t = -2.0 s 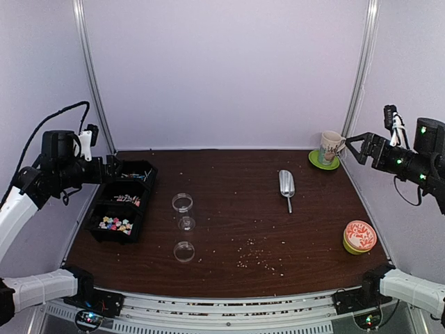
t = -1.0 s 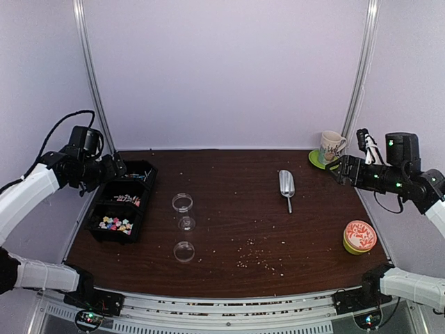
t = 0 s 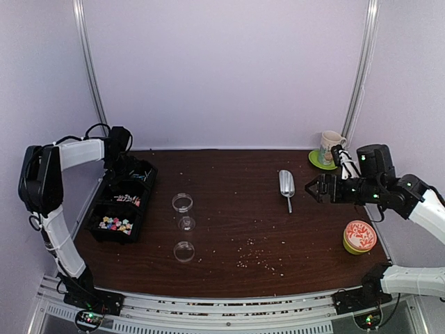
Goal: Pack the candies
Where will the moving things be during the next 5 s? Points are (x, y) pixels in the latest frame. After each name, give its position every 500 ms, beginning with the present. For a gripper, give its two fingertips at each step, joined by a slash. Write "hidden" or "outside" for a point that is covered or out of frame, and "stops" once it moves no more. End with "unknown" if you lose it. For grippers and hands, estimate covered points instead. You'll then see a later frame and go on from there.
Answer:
black three-compartment candy tray: (123, 201) (123, 201) (121, 200) (132, 194) (143, 187) (165, 182) (177, 180) (179, 180) stops
robot's left gripper: (118, 188)/(136, 172) (123, 189)/(138, 177) (129, 187)/(140, 178) (141, 186)/(150, 180) (156, 184)/(163, 179) (179, 181)/(186, 177) (192, 177)/(206, 167) (166, 155)/(187, 140) (129, 156)/(149, 143) (133, 164)/(151, 154) (137, 178)/(152, 170)
robot's right gripper: (306, 188)/(328, 188) (299, 193)/(322, 192) (296, 196)/(319, 195) (295, 197)/(318, 195) (294, 198)/(317, 196) (293, 199)/(317, 196) (292, 199)/(316, 195) (289, 201)/(313, 196) (285, 203)/(310, 198) (285, 205)/(309, 199) (283, 207)/(308, 201)

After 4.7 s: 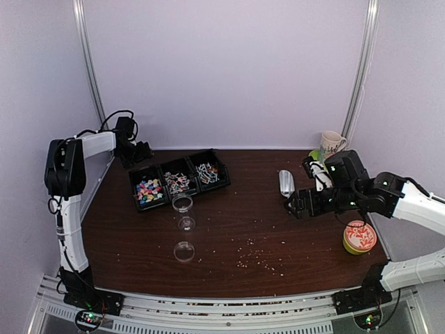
clear plastic jar: (184, 212) (184, 212) (184, 212) (184, 212) (184, 212) (184, 212) (184, 212) (186, 212) (207, 205) (230, 203) (242, 203)
robot's left gripper: (135, 166)/(152, 158) (138, 180)/(154, 170) (146, 175)/(162, 164) (164, 171)/(185, 167) (164, 184)/(180, 187) (168, 191)/(178, 194) (173, 197)/(179, 199) (177, 197)/(178, 197) (194, 191)/(194, 191) (225, 186)/(225, 186) (235, 190)/(236, 190)
robot's right gripper: (285, 205)/(309, 199) (281, 210)/(306, 203) (274, 215)/(298, 205) (273, 215)/(297, 205) (272, 216)/(296, 206) (272, 218)/(296, 207) (272, 217)/(296, 206) (272, 217)/(296, 206) (274, 216)/(299, 205) (290, 205)/(317, 199) (296, 209)/(323, 203)

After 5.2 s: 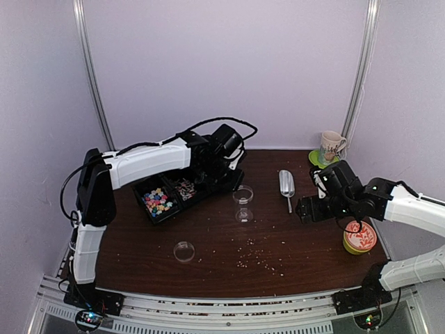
metal scoop: (287, 187) (287, 187) (287, 187) (287, 187) (287, 187) (287, 187) (287, 187) (286, 183) (273, 162) (256, 173) (244, 188)
robot's left gripper: (235, 189)/(236, 189) (233, 190)/(237, 192) (226, 180)/(242, 185) (186, 139)/(216, 148) (158, 156)/(188, 167) (149, 165)/(179, 175) (145, 169)/(175, 176) (149, 170)/(179, 177) (161, 174)/(189, 180) (186, 175)/(205, 181) (201, 183)/(212, 188)
robot's right gripper: (297, 210)/(323, 204) (297, 209)/(324, 204) (294, 209)/(321, 204) (288, 204)/(312, 201) (281, 207)/(302, 206) (281, 207)/(296, 207) (287, 206)/(291, 206) (289, 202)/(291, 202) (283, 185)/(285, 184) (271, 198)/(273, 196) (265, 208)/(267, 205)

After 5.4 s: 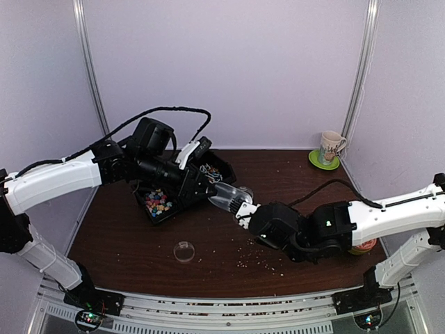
metal scoop: (235, 200) (237, 201) (238, 201) (240, 204) (242, 205) (242, 205) (243, 206) (242, 207) (243, 204) (245, 198) (247, 192)
robot's left gripper: (208, 190)/(216, 193) (213, 192)/(214, 192) (216, 191)/(217, 191) (218, 192)/(219, 193) (219, 194)/(219, 195) (219, 194)/(220, 195) (219, 195)/(220, 195) (219, 196)/(220, 196) (219, 194)/(220, 195) (186, 169)/(199, 172) (134, 163)/(159, 166)
robot's right gripper: (261, 214)/(262, 211) (260, 215)/(261, 213) (264, 216)/(273, 202) (260, 225)/(267, 209) (258, 220)/(264, 208) (258, 220)/(262, 211) (259, 218)/(263, 211) (260, 218)/(262, 213) (260, 217)/(262, 214) (264, 212)/(266, 209) (263, 204)/(265, 201)

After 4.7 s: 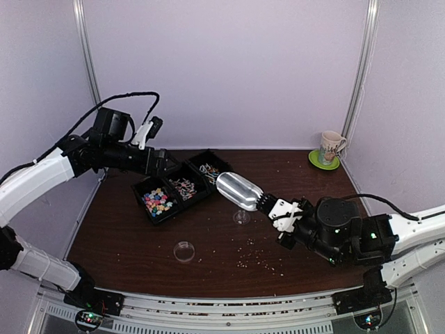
black three-compartment candy tray: (184, 186) (184, 186) (184, 186) (184, 186) (185, 188) (188, 191) stops
metal scoop: (245, 195) (250, 190) (260, 187) (267, 183) (265, 181) (261, 186) (261, 188) (261, 189) (261, 189) (261, 189) (258, 182)
robot's left gripper: (160, 163)/(180, 166) (127, 165)/(151, 171) (124, 174)/(146, 183) (137, 182)/(156, 188) (140, 186)/(158, 189) (147, 193)/(162, 196) (152, 194)/(162, 197) (155, 198)/(160, 200) (156, 200)/(159, 201) (158, 203)/(159, 203) (159, 205)/(160, 206)
robot's right gripper: (263, 208)/(265, 205) (266, 203)/(268, 200) (274, 199)/(276, 197) (282, 195)/(285, 193) (280, 193)/(282, 191) (274, 198)/(276, 196) (275, 201)/(277, 198) (275, 202)/(277, 200) (275, 202)/(277, 199) (276, 202)/(278, 200) (273, 194)/(275, 191)

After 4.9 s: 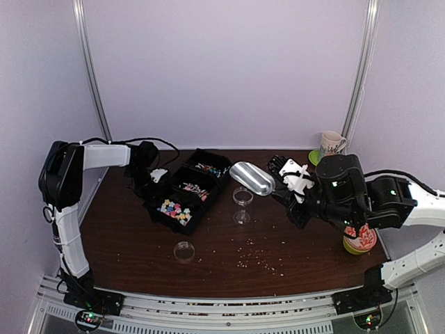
black three-compartment candy tray: (188, 191) (191, 187) (196, 162) (192, 176) (186, 180) (183, 179) (178, 176) (176, 175) (177, 180) (178, 183) (178, 184)
metal scoop: (258, 182) (255, 182) (250, 179) (237, 186) (226, 197) (219, 198) (208, 189) (201, 191) (198, 205) (194, 213) (187, 214)
robot's left gripper: (159, 205)/(160, 205) (163, 207)/(165, 207) (175, 193)/(177, 192) (168, 203)/(169, 202) (155, 203)/(157, 203) (154, 202)/(156, 203) (150, 201)/(152, 201) (147, 198)/(149, 198) (146, 199)/(148, 200) (147, 201)/(149, 202) (148, 203)/(150, 203)
robot's right gripper: (274, 194)/(276, 192) (271, 193)/(273, 191) (268, 190)/(270, 187) (256, 186)/(258, 183) (240, 201)/(242, 198) (233, 201)/(235, 199) (224, 195)/(226, 193) (213, 190)/(215, 187) (216, 206)/(217, 203) (211, 216)/(212, 213) (210, 213)/(211, 210)

